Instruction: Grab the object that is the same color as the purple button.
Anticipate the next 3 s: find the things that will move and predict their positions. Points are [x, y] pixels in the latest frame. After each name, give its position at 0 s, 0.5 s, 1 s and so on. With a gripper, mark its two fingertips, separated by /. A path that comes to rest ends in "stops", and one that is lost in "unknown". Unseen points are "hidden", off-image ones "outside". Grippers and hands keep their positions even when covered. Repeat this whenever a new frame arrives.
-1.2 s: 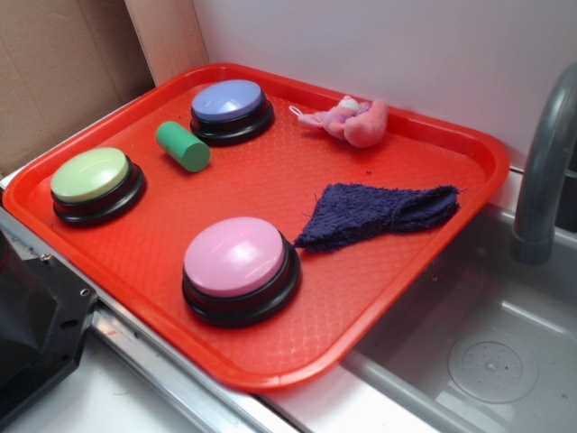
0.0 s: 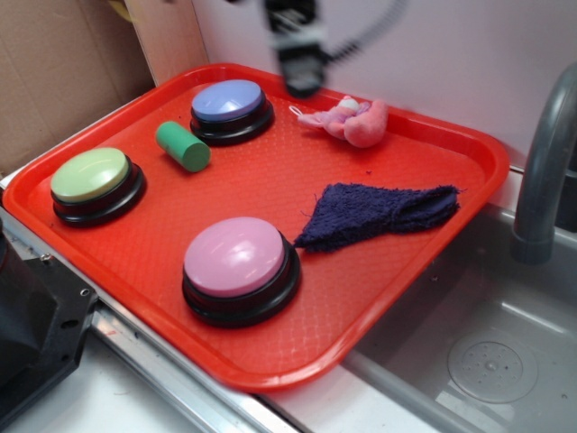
dark purple cloth: [371, 214] [371, 214] [371, 214] [371, 213] [357, 214] [310, 167] [211, 62]
pink button with black base: [241, 271] [241, 271] [241, 271] [241, 271] [241, 271] [234, 274] [227, 278]
robot's right gripper: [324, 46]/[327, 102] [399, 121]/[404, 184] [372, 157]/[377, 220] [393, 200]/[402, 257] [382, 228]/[389, 265] [329, 214]/[330, 243] [244, 55]/[255, 82]

